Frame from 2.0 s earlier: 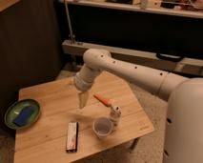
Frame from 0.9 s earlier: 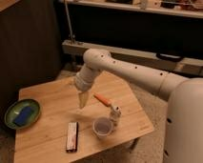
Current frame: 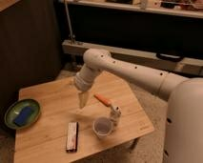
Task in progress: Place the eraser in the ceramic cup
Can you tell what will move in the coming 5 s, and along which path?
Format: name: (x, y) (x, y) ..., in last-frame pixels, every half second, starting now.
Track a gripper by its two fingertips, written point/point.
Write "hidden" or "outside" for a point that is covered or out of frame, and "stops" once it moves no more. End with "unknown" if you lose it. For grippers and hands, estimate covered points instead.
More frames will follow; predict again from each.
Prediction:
robot's right gripper: (79, 107)/(64, 89) (76, 106)/(54, 97) (76, 105)/(52, 101) (71, 116)/(45, 114) (68, 132)/(40, 134) (76, 135)/(50, 137) (77, 139)/(52, 139) (78, 139)/(54, 139) (81, 132)/(58, 131) (80, 124)/(58, 125) (79, 123)/(57, 126)

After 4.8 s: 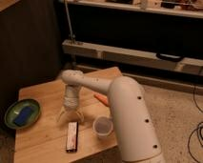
black and white eraser: (72, 137) (72, 137) (72, 137) (72, 137) (72, 137) (72, 132) (74, 118) (81, 110) (86, 107) stops
robot's right gripper: (79, 123)/(57, 125) (80, 125)/(57, 129) (82, 129)/(59, 132) (82, 130)/(59, 132) (77, 132)/(64, 133) (73, 128)/(71, 128) (72, 112)/(71, 112) (77, 99)/(76, 99) (85, 100)/(84, 100) stops

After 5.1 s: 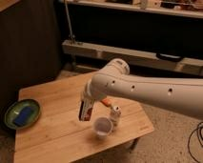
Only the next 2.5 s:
black and white eraser: (87, 108) (93, 104) (99, 109) (105, 114) (104, 120) (102, 126)
robot's right gripper: (85, 100)/(84, 100) (92, 96)/(91, 96) (97, 102)/(96, 102) (110, 105)/(99, 105) (116, 105)/(90, 106) (116, 105)/(89, 106)

